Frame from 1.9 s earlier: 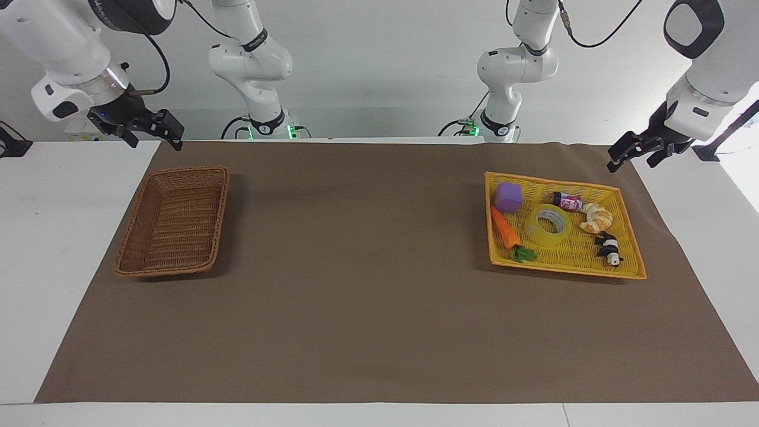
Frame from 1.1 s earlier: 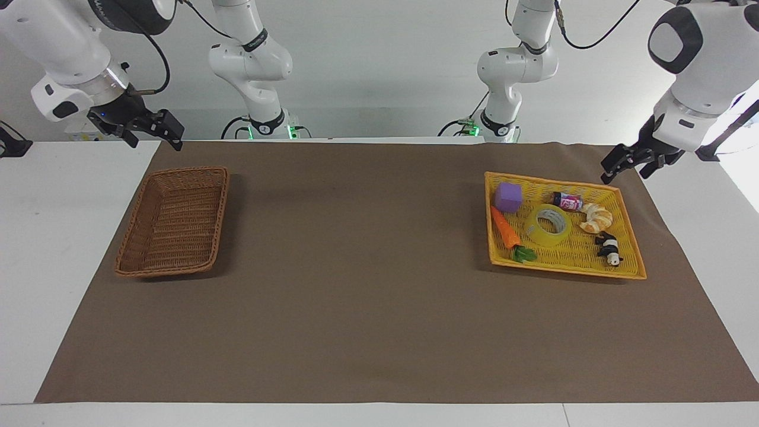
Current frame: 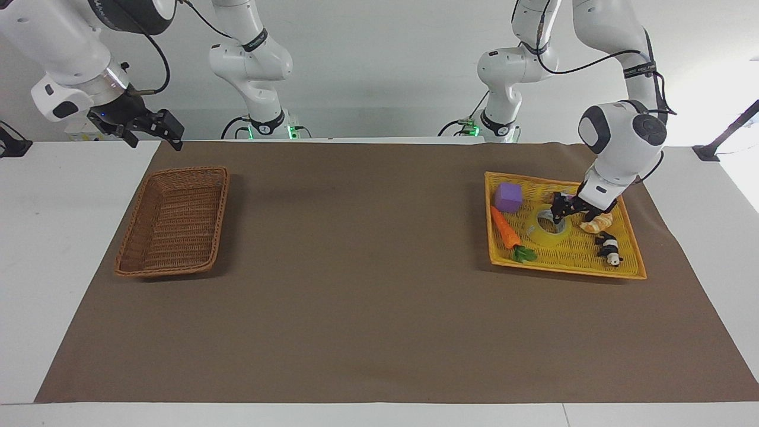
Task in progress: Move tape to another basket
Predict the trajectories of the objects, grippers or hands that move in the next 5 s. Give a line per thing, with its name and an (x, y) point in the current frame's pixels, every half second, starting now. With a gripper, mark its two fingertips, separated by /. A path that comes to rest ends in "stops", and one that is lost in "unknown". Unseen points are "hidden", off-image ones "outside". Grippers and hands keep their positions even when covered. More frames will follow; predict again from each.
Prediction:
yellow tape roll: (548, 225) (548, 226) (554, 220) (531, 220) (444, 210) stops
robot's left gripper: (557, 223)/(587, 221) (548, 226)/(575, 224) (561, 226)/(568, 225) (541, 225)/(548, 225) (455, 219)/(462, 219) stops
robot's right gripper: (137, 144)/(178, 147) (137, 144)/(178, 147) (137, 144)/(178, 147) (137, 144)/(178, 147) (137, 144)/(178, 147) (138, 143)/(179, 146) (182, 157)/(218, 145) (295, 190)/(318, 170) (386, 203)/(408, 182) (403, 213)/(425, 195) (414, 212)/(436, 194)

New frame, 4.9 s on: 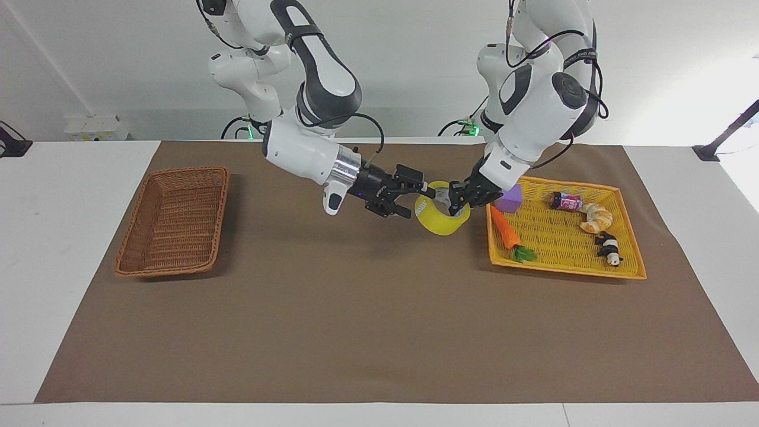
yellow tape roll: (442, 208) (442, 208) (443, 208) (442, 210) (413, 215) (303, 220) (201, 208) (185, 202) (188, 206) (185, 211) (184, 212)
robot's left gripper: (452, 215)/(459, 215) (452, 215)/(459, 215) (453, 215)/(460, 215) (453, 206)/(478, 208) (559, 200)/(593, 195) (631, 187)/(669, 181) (636, 184)/(674, 178) (629, 170)/(667, 164) (640, 154)/(681, 151) (624, 153)/(666, 153) (591, 160)/(634, 163)
robot's right gripper: (411, 213)/(434, 195) (419, 211)/(437, 197) (423, 211)/(436, 201) (422, 212)/(435, 202) (392, 223)/(405, 213) (275, 229)/(284, 220) (173, 209)/(180, 200) (166, 206)/(174, 197) (171, 211)/(180, 202) (148, 213)/(168, 196) (133, 196)/(169, 181)

